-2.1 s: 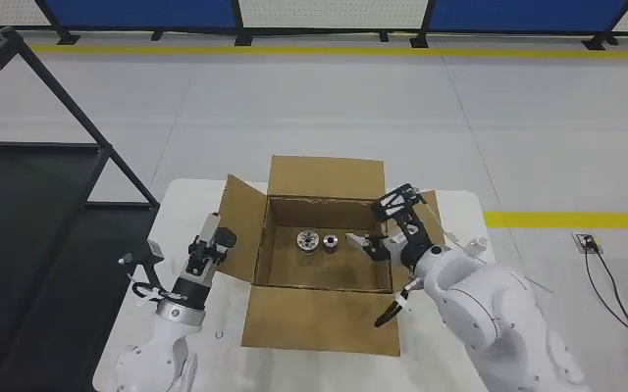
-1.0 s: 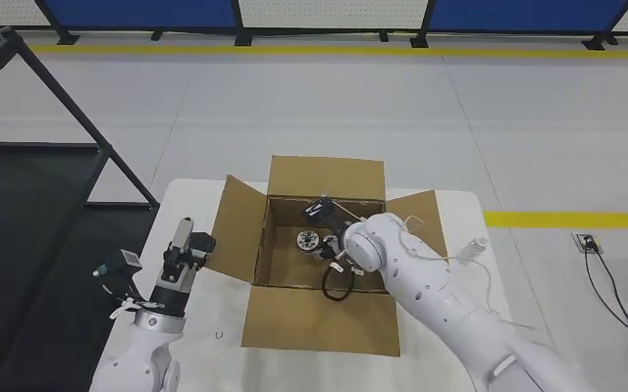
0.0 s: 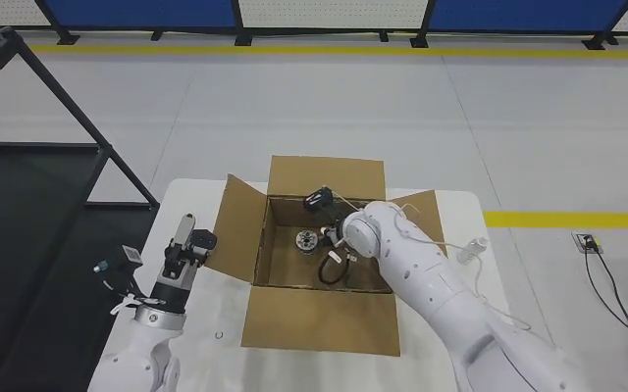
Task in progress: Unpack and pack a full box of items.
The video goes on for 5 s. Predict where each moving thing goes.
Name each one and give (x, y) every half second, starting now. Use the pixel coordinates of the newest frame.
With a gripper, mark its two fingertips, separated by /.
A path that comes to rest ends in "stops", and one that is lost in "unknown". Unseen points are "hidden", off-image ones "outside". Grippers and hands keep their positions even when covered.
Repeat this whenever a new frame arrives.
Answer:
open cardboard box: (325, 249) (331, 246) (337, 244) stops
small metal cylinder: (329, 236) (369, 230) (409, 224) (454, 235) (475, 258) (475, 278) (469, 285) stops
large flanged metal part: (307, 242) (312, 240) (316, 238) stops
robot's left gripper: (205, 232)/(188, 216) (219, 228)/(206, 211) (233, 225)/(225, 208) (233, 223)/(226, 205) (221, 219)/(212, 200) (212, 218)/(202, 199) (214, 217)/(204, 199) (212, 217)/(201, 200) (213, 218)/(201, 200) (213, 217)/(201, 200) (205, 220)/(187, 203)
robot's right gripper: (322, 237)/(330, 231) (327, 232)/(337, 226) (383, 220)/(396, 215) (445, 235)/(459, 234) (486, 255)/(500, 257) (470, 275)/(483, 277) (467, 280)/(480, 282) (463, 282)/(475, 284) (445, 279)/(494, 287) (490, 238)/(564, 258) (392, 230)/(461, 210)

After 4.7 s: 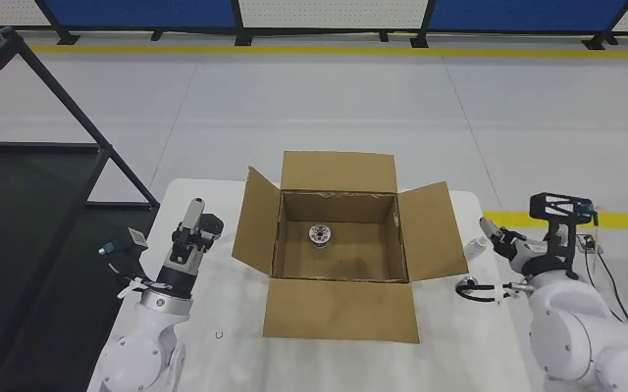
large flanged metal part: (320, 236) (320, 236) (320, 236) (320, 236) (319, 234) (333, 228) (374, 221) (424, 227) (490, 280) (479, 311) (473, 312)
robot's left gripper: (211, 217)/(197, 200) (196, 223)/(176, 207) (182, 229)/(155, 215) (180, 231)/(153, 217) (179, 230)/(152, 215) (188, 225)/(164, 210) (200, 222)/(179, 206) (222, 220)/(206, 205) (220, 211)/(204, 193) (213, 207)/(197, 189) (213, 207)/(197, 189)
robot's right gripper: (478, 219)/(557, 232) (338, 247)/(397, 213) (295, 248)/(340, 220) (299, 243)/(342, 222) (304, 239)/(331, 227) (303, 223)/(320, 216) (318, 214)/(339, 205) (414, 221)/(444, 216) (488, 282)/(515, 288) (469, 312)/(493, 317) (462, 305)/(484, 310)

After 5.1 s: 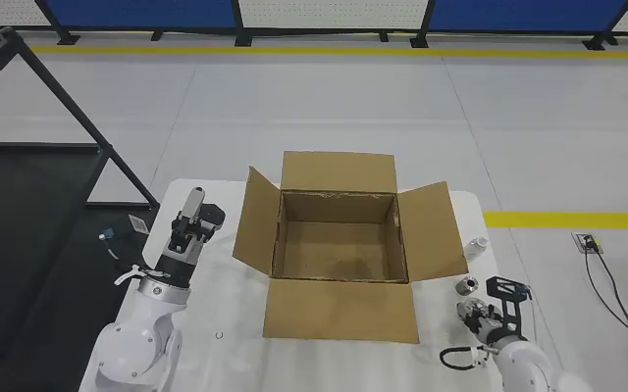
open cardboard box: (341, 242) (341, 242) (341, 242) (341, 242) (341, 242) (336, 240) (327, 236) (322, 233) stops
robot's right gripper: (462, 304)/(484, 310) (461, 303)/(488, 311) (450, 294)/(503, 307) (431, 297)/(458, 291) (425, 276)/(426, 276) (406, 266)/(407, 266) (387, 263)/(388, 263) (395, 271)/(412, 264) (419, 293)/(466, 284) (438, 299)/(493, 291) (457, 310)/(512, 307)

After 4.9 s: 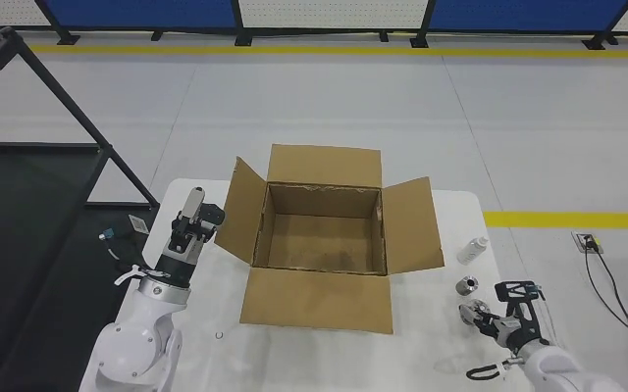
large flanged metal part: (473, 312) (476, 311) (470, 278) (412, 240) (334, 229) (297, 221) (296, 221) (312, 221) (311, 227) (313, 232) (313, 232)
robot's left gripper: (213, 207)/(197, 189) (213, 207)/(197, 189) (202, 208)/(181, 191) (166, 226)/(131, 214) (163, 234)/(124, 225) stops
robot's right gripper: (458, 307)/(514, 305) (458, 310)/(499, 306) (458, 277)/(480, 274) (402, 232)/(429, 223) (304, 234)/(327, 221) (283, 228)/(305, 215) (281, 218)/(303, 210) (304, 219)/(323, 215) (295, 225)/(323, 219) (285, 224)/(333, 214) (278, 210)/(326, 199)

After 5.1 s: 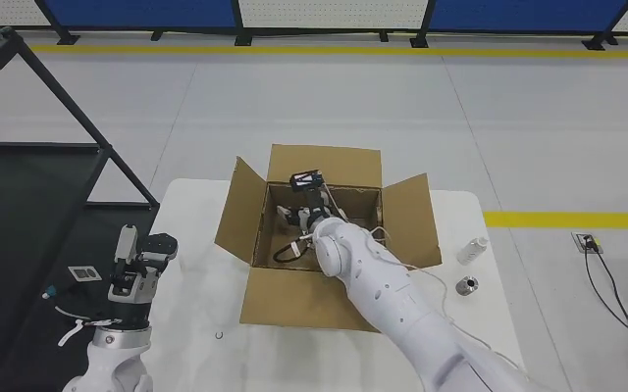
small metal cylinder: (466, 286) (466, 286) (466, 286) (466, 286) (466, 286) (470, 281) (486, 247) (458, 225) (398, 225) (338, 224) (338, 228)
robot's right gripper: (275, 209)/(324, 197) (292, 196)/(349, 188) (431, 203)/(500, 231) (480, 262)/(529, 301) (451, 271)/(500, 299) (457, 274)/(478, 286) (492, 241)/(501, 249) (425, 189)/(437, 193) (329, 198)/(341, 195) (330, 221)/(340, 218) (332, 225)/(343, 223)

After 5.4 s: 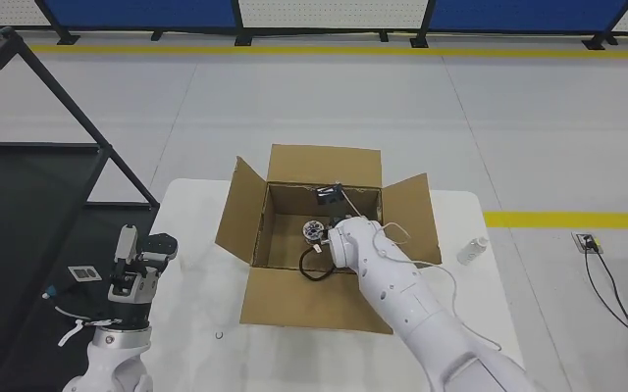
white plastic bottle: (472, 251) (472, 251) (472, 251) (472, 251) (472, 251) (474, 248) (488, 230) (477, 203) (345, 201) (335, 222) (326, 238)
robot's right gripper: (326, 227)/(350, 222) (317, 213)/(343, 209) (375, 192)/(439, 205) (476, 215)/(533, 254) (457, 235)/(508, 268) (461, 232)/(484, 247) (484, 219)/(494, 227) (491, 183)/(502, 191) (333, 194)/(346, 191) (313, 227)/(324, 222) (318, 235)/(329, 230)

